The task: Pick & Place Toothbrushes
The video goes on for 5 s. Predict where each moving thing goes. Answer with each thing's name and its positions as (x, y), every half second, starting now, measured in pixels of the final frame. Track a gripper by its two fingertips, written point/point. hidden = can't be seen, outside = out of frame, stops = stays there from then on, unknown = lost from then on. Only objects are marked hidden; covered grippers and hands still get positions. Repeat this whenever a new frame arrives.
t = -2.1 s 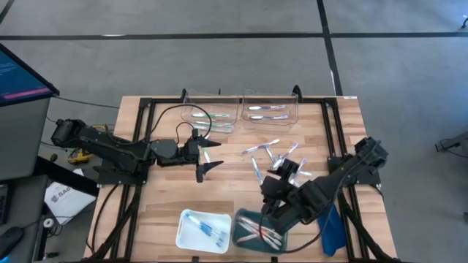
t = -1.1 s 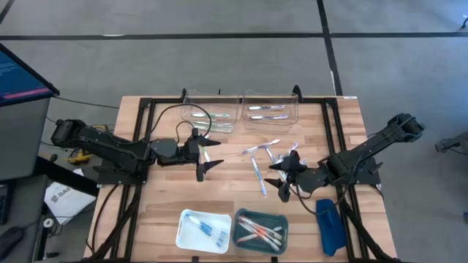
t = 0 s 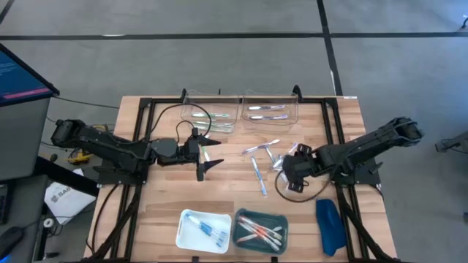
purple and white toothbrush: (292, 171) (292, 171) (292, 171) (292, 171) (292, 171) (292, 170) (291, 167) (288, 157) (284, 147) (278, 130) (271, 111)
purple and white toothbrush: (285, 156) (285, 156) (285, 156) (285, 156) (285, 156) (285, 156) (283, 155) (280, 154) (277, 153) stops
robot's right gripper: (288, 175)/(291, 163) (290, 174)/(293, 164) (290, 173)/(292, 166) (293, 175)/(295, 166) (290, 174)/(292, 168) (291, 172)/(291, 169) (292, 171)/(292, 171) (294, 170)/(294, 170) (283, 156)/(283, 156) (280, 131)/(280, 131) (271, 111)/(271, 111)

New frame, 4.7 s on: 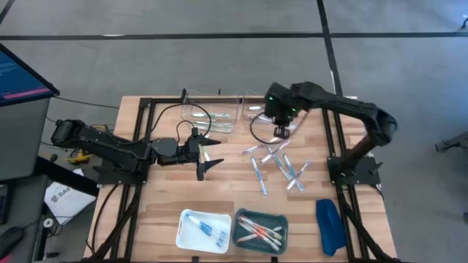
purple and white toothbrush: (275, 121) (268, 104) (269, 109) (273, 115) (272, 117) stops
robot's left gripper: (221, 143)/(224, 159) (220, 137)/(224, 152) (217, 124)/(223, 138) stops
robot's right gripper: (277, 123)/(277, 123) (269, 107)/(269, 107) (270, 111)/(270, 111) (273, 116)/(273, 116) (274, 119)/(274, 118) (271, 115)/(271, 110) (264, 113)/(265, 106) (259, 130)/(258, 123) (257, 153)/(254, 146) (264, 156)/(261, 148) (279, 159)/(278, 152)

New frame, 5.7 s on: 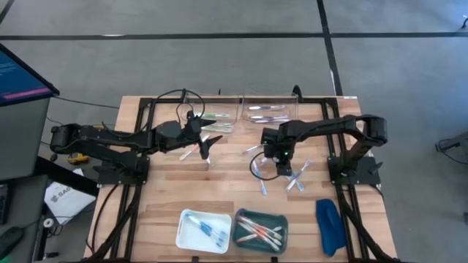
purple and white toothbrush: (276, 152) (276, 152) (277, 152) (277, 152) (277, 152) (277, 153) (271, 122) (274, 106) (272, 112) (270, 118) (269, 124)
robot's right gripper: (280, 170)/(280, 164) (274, 161)/(274, 156) (273, 157)/(273, 152) (273, 159)/(273, 155) (272, 156)/(272, 155) (270, 154)/(270, 154) (257, 120)/(257, 120) (268, 105)/(268, 104) (266, 115)/(266, 115) (267, 118)/(267, 116) (265, 121)/(265, 117)

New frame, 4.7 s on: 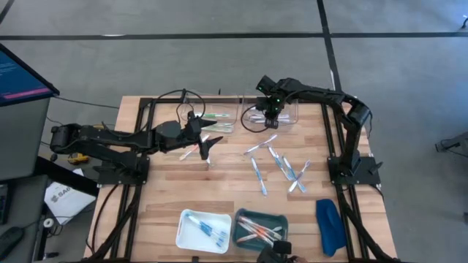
orange and white toothbrush: (195, 148) (195, 148) (195, 148) (195, 148) (195, 148) (195, 148) (195, 148) (195, 148) (195, 148) (200, 153) (210, 162)
green and white toothbrush: (204, 148) (204, 148) (204, 148) (204, 148) (204, 148) (204, 148) (204, 148) (204, 148) (204, 148) (209, 153) (217, 162)
robot's left gripper: (217, 123)/(223, 137) (217, 123)/(223, 137) (217, 122)/(223, 136) (217, 122)/(223, 136) (217, 123)/(223, 137) (217, 122)/(223, 136) (229, 135)/(231, 149) (213, 134)/(219, 142) (194, 136)/(195, 137) (192, 143)/(192, 143) (208, 150)/(208, 150)
robot's right gripper: (267, 119)/(267, 116) (267, 122)/(267, 115) (267, 121)/(267, 110) (252, 139)/(252, 128) (234, 181)/(229, 169) (245, 175)/(242, 163) (267, 182)/(262, 166) (272, 193)/(264, 178) stops

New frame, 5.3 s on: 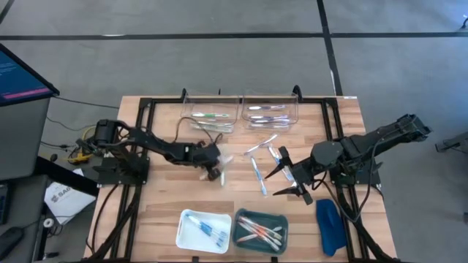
orange and white toothbrush: (216, 168) (219, 172) (222, 176) stops
green and white toothbrush: (222, 167) (225, 172) (227, 176) stops
robot's left gripper: (218, 161)/(218, 161) (229, 160)/(229, 160) (242, 154)/(242, 155) (245, 160)/(245, 160) (241, 176)/(241, 176) (239, 170)/(239, 170) stops
robot's right gripper: (273, 195)/(265, 179) (274, 195)/(266, 180) (271, 189)/(265, 174) (265, 166)/(263, 153) (254, 171)/(252, 158) (254, 168)/(256, 157) (260, 171)/(265, 162) (265, 169)/(271, 160) (267, 161)/(274, 153) (271, 163)/(277, 154) (275, 162)/(278, 157)

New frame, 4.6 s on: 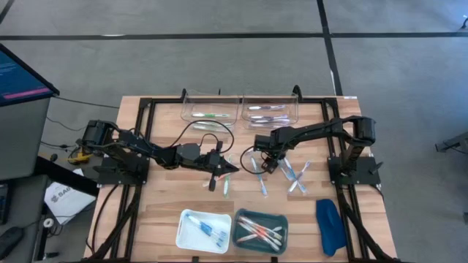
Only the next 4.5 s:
gray and white toothbrush: (299, 177) (299, 177) (299, 177) (299, 177) (299, 177) (307, 167) (311, 164) stops
blue and white toothbrush: (279, 163) (279, 164) (277, 163) (276, 162) (275, 162) (278, 161) (275, 164) (269, 167) (261, 169) (259, 170)
blue and white toothbrush: (294, 175) (294, 175) (295, 175) (295, 175) (295, 175) (309, 165) (314, 160) stops
robot's right gripper: (271, 163)/(277, 154) (275, 161)/(278, 158) (274, 158)/(275, 158) (270, 158)/(271, 156) (268, 163)/(271, 157) (271, 159)/(272, 159) (269, 160)/(269, 160) (261, 166)/(261, 166) (255, 169)/(255, 169) (251, 169)/(251, 169)

